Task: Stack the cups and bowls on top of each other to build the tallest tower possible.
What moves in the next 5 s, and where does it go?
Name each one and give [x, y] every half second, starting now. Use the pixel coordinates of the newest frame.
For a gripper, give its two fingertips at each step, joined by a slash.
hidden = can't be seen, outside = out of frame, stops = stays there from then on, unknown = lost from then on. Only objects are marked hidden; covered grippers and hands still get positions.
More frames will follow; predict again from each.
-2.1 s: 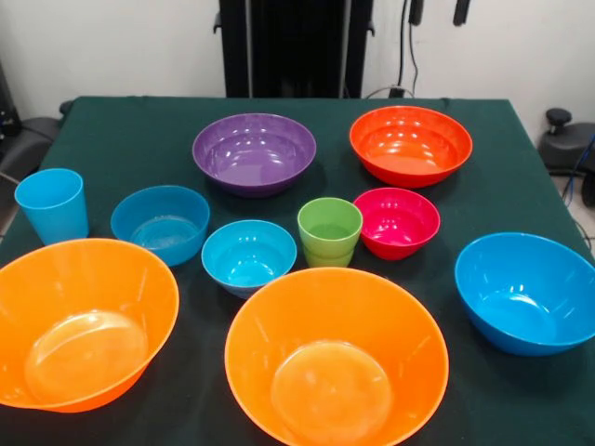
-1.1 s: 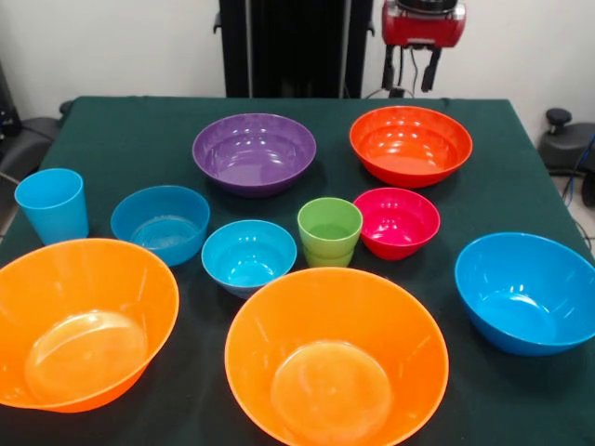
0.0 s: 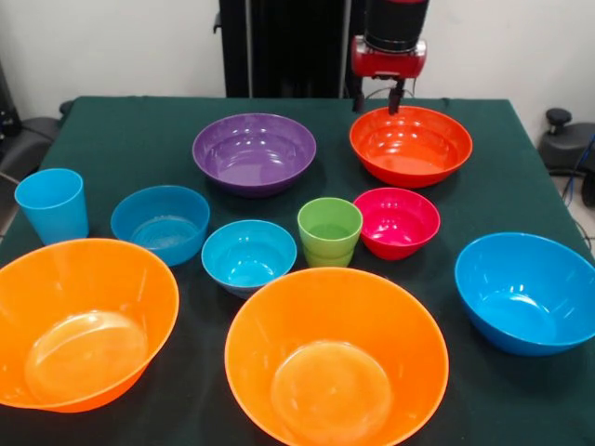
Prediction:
red-orange shallow bowl: [411, 146] [409, 142] [408, 137] [416, 140] [417, 141] [417, 141] [417, 141] [417, 141] [413, 140] [404, 141] [399, 145]
gripper: [392, 113]/[366, 112] [385, 113]/[360, 112] [382, 116]/[356, 115] [380, 115]/[355, 114] [384, 114]/[356, 111] [383, 116]/[356, 111] [383, 120]/[357, 114] [382, 130]/[356, 125] [380, 135]/[355, 130] [383, 134]/[358, 129] [385, 133]/[360, 129]

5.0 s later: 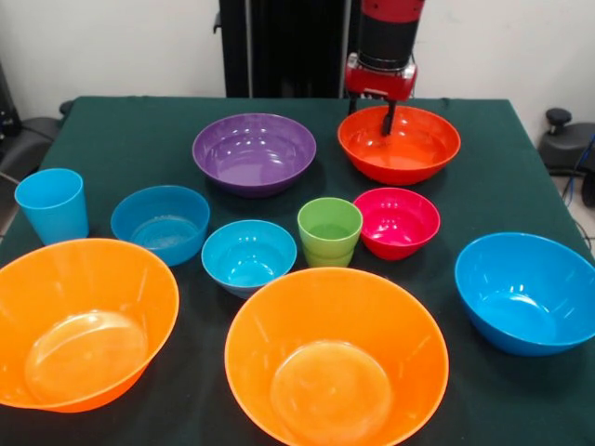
red-orange shallow bowl: [399, 145] [411, 144] [412, 143] [416, 141] [420, 137] [425, 130] [433, 122] [445, 117] [454, 121] [463, 151] [472, 197]
gripper: [385, 133]/[360, 129] [378, 133]/[367, 131] [378, 133]/[368, 131] [379, 128]/[372, 126] [381, 115]/[380, 115] [385, 104]/[385, 104] [393, 97]/[393, 97] [401, 92]/[401, 92] [407, 94]/[407, 94] [409, 118]/[409, 118] [412, 162]/[412, 162]

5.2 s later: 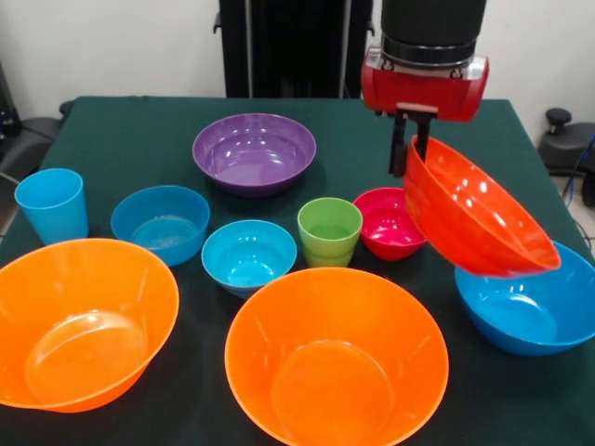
red-orange shallow bowl: [474, 212] [441, 256] [369, 296] [340, 327] [346, 354] [364, 359] [373, 361] [385, 359] [389, 351] [392, 341] [377, 353]
large orange bowl: [337, 361] [337, 361] [337, 361] [337, 361] [349, 361] [370, 362] [381, 363] [390, 364] stops
gripper: [412, 167]/[412, 167] [385, 212]/[385, 212] [319, 245]/[319, 245] [273, 283]/[273, 283] [289, 307]/[289, 307] [308, 308]/[308, 308] [317, 314]/[317, 314] [328, 313]/[328, 313] [331, 311]/[331, 311] [332, 302]/[332, 302] [322, 296]/[322, 296]

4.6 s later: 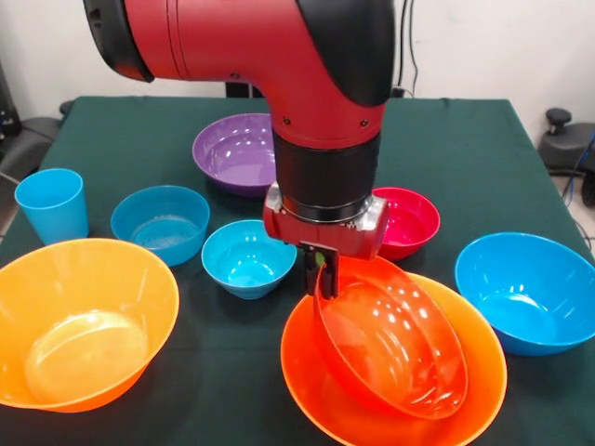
red-orange shallow bowl: [390, 336] [372, 360] [384, 372] [384, 372] [384, 372] [384, 372] [380, 369] [376, 364] [369, 355] [364, 348] [360, 340]
large orange bowl: [393, 365] [390, 363] [390, 363] [390, 363] [390, 363] [390, 363] [385, 360] [379, 355] [370, 345] [364, 336] [361, 329]
gripper: [327, 298]/[327, 298] [327, 298]/[307, 293] [324, 298]/[283, 287] [323, 298]/[283, 287] [353, 296]/[312, 287] [377, 300]/[337, 291] [374, 309]/[336, 301] [376, 320]/[338, 312] [385, 335]/[349, 328] [385, 337]/[349, 330] [383, 314]/[347, 306]

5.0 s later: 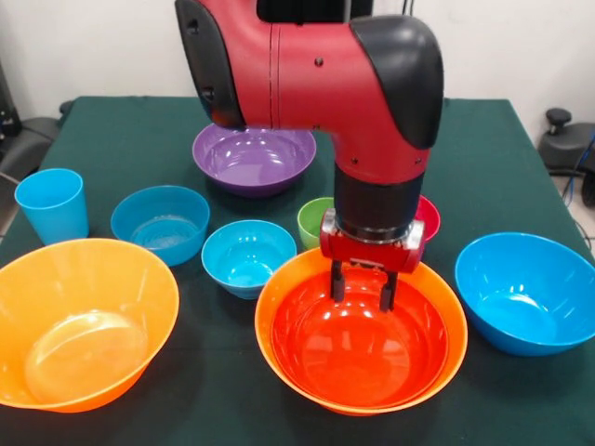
gripper: [384, 310]/[348, 302] [393, 274]/[355, 266] [390, 266]/[351, 258] [377, 262]/[339, 253] [372, 239]/[334, 231] [351, 234]/[313, 225] [303, 236]/[268, 226] [284, 233]/[251, 222] [288, 235]/[255, 224] [269, 222]/[239, 212] [249, 222]/[220, 212]

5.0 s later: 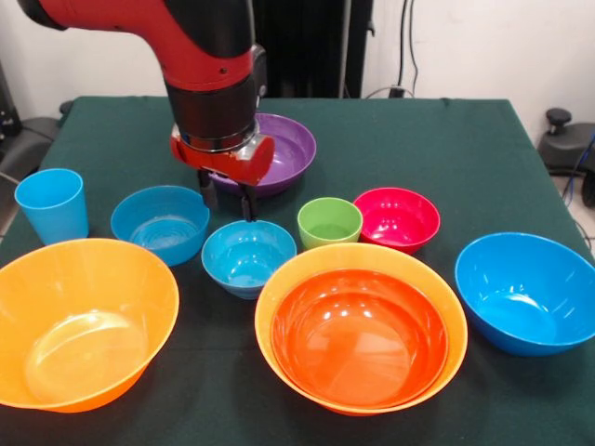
gripper: [249, 221]/[220, 212] [264, 230]/[234, 223] [286, 237]/[254, 233] [300, 237]/[266, 234] [299, 223]/[265, 220] [302, 214]/[267, 212] [307, 210]/[273, 207] [309, 208]/[275, 205] [282, 208]/[248, 205] [236, 204]/[204, 201] [239, 204]/[209, 202]

